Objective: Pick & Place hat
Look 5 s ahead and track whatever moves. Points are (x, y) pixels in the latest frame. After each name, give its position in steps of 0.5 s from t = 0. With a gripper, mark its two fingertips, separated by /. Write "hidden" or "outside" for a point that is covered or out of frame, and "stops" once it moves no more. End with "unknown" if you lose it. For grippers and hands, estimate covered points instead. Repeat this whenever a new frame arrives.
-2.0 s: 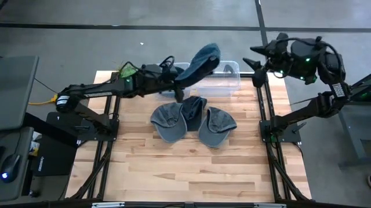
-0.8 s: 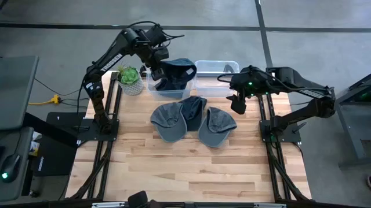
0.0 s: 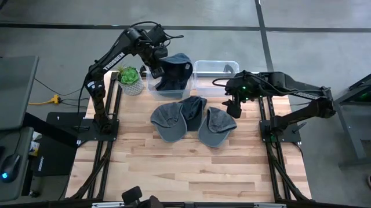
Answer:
blue baseball cap: (176, 68) (176, 71) (173, 76) (173, 77) (173, 77) (173, 77) (172, 78) (172, 79) stops
robot's left gripper: (157, 68)/(157, 68) (159, 70)/(159, 70) (155, 81)/(155, 81) (153, 81)/(153, 81) (152, 80)/(152, 80) (154, 82)/(154, 82) (156, 84)/(156, 84) (157, 83)/(157, 84) (157, 66)/(159, 73) (156, 59)/(159, 66) (149, 55)/(154, 61)
robot's right gripper: (222, 104)/(225, 95) (222, 103)/(224, 95) (219, 102)/(222, 93) (218, 100)/(221, 91) (195, 95)/(198, 86) (179, 93)/(182, 84) (177, 91)/(179, 83) (177, 90)/(179, 81) (177, 90)/(180, 82) (176, 84)/(179, 76) (177, 95)/(179, 86)

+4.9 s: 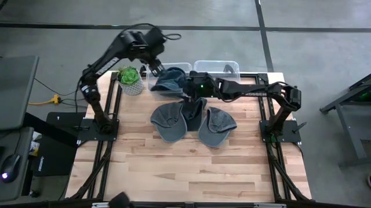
robot's left gripper: (151, 57)/(156, 63) (150, 65)/(153, 69) (151, 86)/(154, 90) (145, 99)/(148, 102) (143, 99)/(146, 102) (143, 100)/(146, 103) (143, 100)/(146, 103) (143, 100)/(146, 103) (143, 101)/(146, 104) (152, 105)/(154, 110) (159, 116)/(160, 120)
robot's right gripper: (178, 95)/(179, 87) (174, 96)/(176, 88) (172, 94)/(174, 86) (171, 91)/(173, 85) (173, 83)/(174, 82) (178, 72)/(178, 72) (175, 79)/(176, 79) (172, 79)/(175, 75) (176, 70)/(181, 64) (195, 84)/(200, 79) (200, 108)/(206, 103)

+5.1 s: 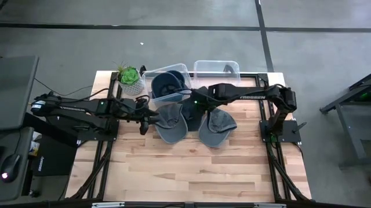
dark teal baseball cap: (192, 113) (192, 113) (192, 113) (192, 113) (190, 116) (192, 115) (195, 112) (197, 107) (199, 99) (200, 92) (199, 86)
grey baseball cap: (170, 123) (170, 123) (170, 123) (170, 123) (166, 130) (164, 133) (165, 135) (171, 136) stops
robot's left gripper: (159, 116)/(160, 120) (159, 118)/(160, 122) (159, 118)/(160, 122) (159, 118)/(160, 122) (159, 117)/(160, 121) (159, 118)/(160, 122) (162, 115)/(163, 119) (162, 110)/(163, 113) (164, 106)/(166, 108) (172, 107)/(174, 109) (173, 104)/(175, 106)
robot's right gripper: (200, 109)/(207, 105) (198, 113)/(205, 111) (195, 116)/(201, 114) (196, 117)/(201, 116) (198, 117)/(199, 117) (202, 117)/(202, 117) (210, 114)/(210, 114) (215, 108)/(215, 108) (216, 103)/(216, 103) (217, 96)/(217, 96) (216, 91)/(216, 91)

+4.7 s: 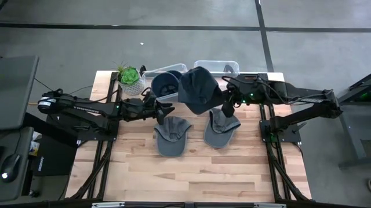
dark teal baseball cap: (199, 91) (199, 83) (198, 75) (199, 71) (197, 67) (189, 69) (186, 71) (183, 72) (181, 72) stops
robot's left gripper: (173, 105)/(175, 108) (174, 103)/(176, 106) (176, 99)/(178, 107) (176, 98)/(179, 106) (175, 95)/(178, 103) (175, 89)/(180, 98) (180, 88)/(185, 96) (181, 83)/(188, 91) (181, 83)/(183, 85) (182, 84)/(182, 84) (180, 86)/(180, 86)
robot's right gripper: (217, 94)/(217, 94) (214, 88)/(214, 88) (215, 83)/(215, 83) (216, 81)/(216, 81) (215, 76)/(215, 76) (204, 79)/(204, 79) (204, 80)/(204, 80) (198, 82)/(198, 82) (197, 82)/(197, 82) (197, 84)/(197, 83) (205, 85)/(208, 80)

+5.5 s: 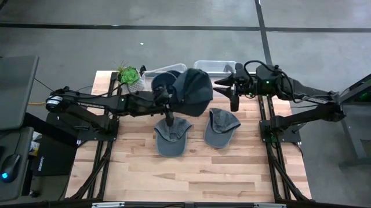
dark teal baseball cap: (191, 92) (194, 106) (194, 114) (192, 117) (190, 119) (188, 121) (188, 121) (188, 122) (188, 122) (190, 118) (194, 111)
robot's left gripper: (184, 103)/(184, 103) (183, 114)/(183, 114) (183, 119)/(183, 119) (182, 120)/(182, 120) (179, 124)/(179, 124) (177, 124)/(177, 124) (177, 125)/(177, 125) (178, 125)/(178, 125) (178, 124)/(178, 124) (178, 121)/(178, 123) (169, 112)/(170, 119)
robot's right gripper: (213, 89)/(214, 83) (212, 97)/(211, 91) (206, 101)/(205, 91) (198, 106)/(196, 96) (190, 117)/(187, 107) (184, 121)/(180, 111) (180, 121)/(177, 112) (179, 119)/(178, 114) (179, 117)/(178, 116) (179, 115)/(179, 114) (184, 104)/(184, 103)

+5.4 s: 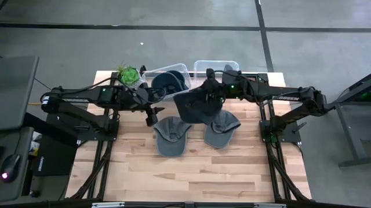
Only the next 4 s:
dark teal baseball cap: (198, 106) (196, 90) (194, 74) (198, 60) (202, 57) (203, 59) (200, 63) stops
robot's left gripper: (162, 101)/(165, 108) (162, 91)/(166, 97) (173, 82)/(178, 87) (179, 74)/(184, 79) (189, 72)/(193, 77) (192, 70)/(196, 75) (194, 66)/(197, 71) (196, 67)/(198, 71) (196, 67)/(196, 67)
robot's right gripper: (189, 92)/(189, 91) (189, 70)/(190, 69) (196, 52)/(196, 51) (211, 42)/(211, 41) (214, 38)/(214, 37) (214, 40)/(214, 39) (210, 44)/(211, 43) (207, 46)/(207, 45) (206, 46)/(207, 45)

